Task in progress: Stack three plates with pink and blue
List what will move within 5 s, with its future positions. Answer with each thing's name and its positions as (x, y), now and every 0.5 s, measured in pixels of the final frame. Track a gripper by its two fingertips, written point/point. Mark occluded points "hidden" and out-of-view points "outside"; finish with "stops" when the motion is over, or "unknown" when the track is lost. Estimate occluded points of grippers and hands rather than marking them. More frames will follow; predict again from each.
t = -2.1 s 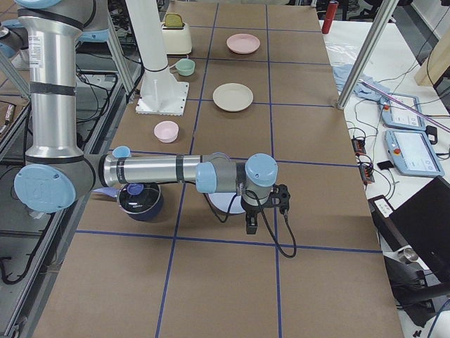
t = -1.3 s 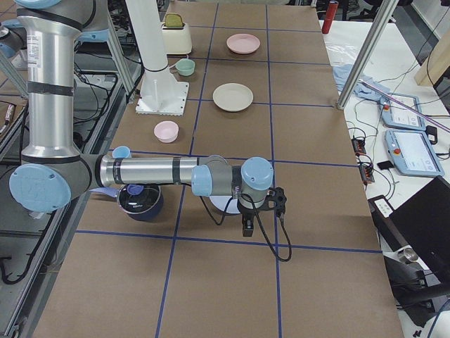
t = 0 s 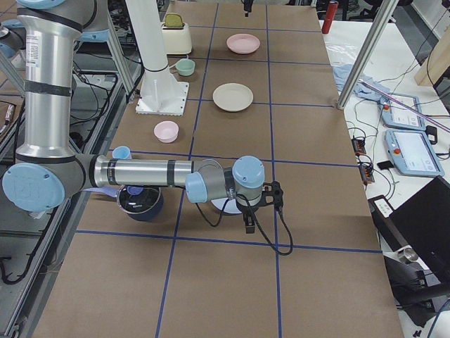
pink plate: (243, 44) (243, 44) (243, 44) (243, 44) (243, 44) (244, 44) (245, 44) (250, 47) (252, 52) (249, 64) (241, 79)
robot's left gripper: (250, 14)/(247, 18) (248, 26)/(245, 30) (247, 32)/(244, 35) (246, 34)/(244, 37) (247, 36)/(245, 39) (249, 38)/(247, 40) (249, 39)/(248, 40) (252, 40)/(252, 40) (252, 48)/(252, 48) (242, 70)/(242, 71) (233, 81)/(233, 81)

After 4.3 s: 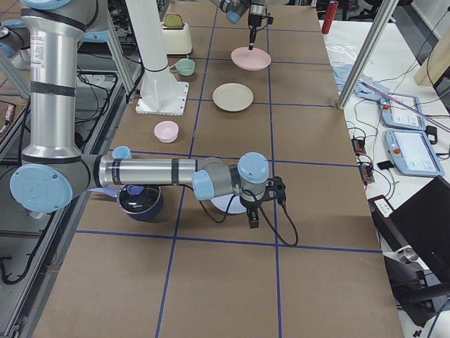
pink plate: (251, 58) (244, 74) (236, 89) (233, 96) stops
blue plate: (231, 195) (231, 195) (231, 195) (231, 195) (232, 194) (234, 190) (236, 187) (246, 162) (254, 136) (246, 121) (239, 107)
robot's left gripper: (246, 63)/(246, 63) (235, 79)/(235, 79) (232, 82)/(232, 82) (234, 77)/(234, 79) (239, 73)/(239, 74) (240, 72)/(240, 74) (240, 72)/(240, 74) (240, 71)/(241, 73) (245, 60)/(245, 61) (251, 50)/(250, 51) (252, 49)/(252, 50)
robot's right gripper: (249, 200)/(253, 223) (249, 200)/(253, 223) (249, 199)/(253, 222) (248, 195)/(251, 217) (247, 193)/(248, 214) (243, 200)/(244, 219) (240, 209)/(241, 215) (242, 194)/(242, 195) (257, 144)/(256, 145) (242, 105)/(242, 106) (230, 101)/(230, 102)

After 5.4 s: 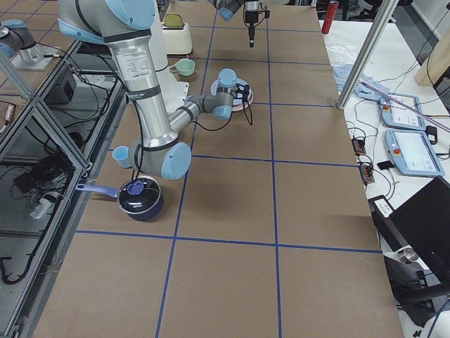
robot's left gripper: (252, 48)/(252, 50) (252, 48)/(252, 49) (256, 36)/(254, 38) (262, 19)/(258, 22) (265, 8)/(262, 11) (266, 1)/(264, 6) outside/(264, 3) outside/(265, 3) outside/(266, 0) outside outside
robot's right gripper: (228, 101)/(228, 102) (234, 101)/(231, 115) (251, 128)/(248, 145) (259, 170)/(261, 190) (263, 195)/(268, 216) (259, 202)/(263, 226) (258, 206)/(261, 230) (255, 209)/(258, 234) (250, 215)/(252, 239) (250, 210)/(252, 235) (252, 205)/(253, 230)

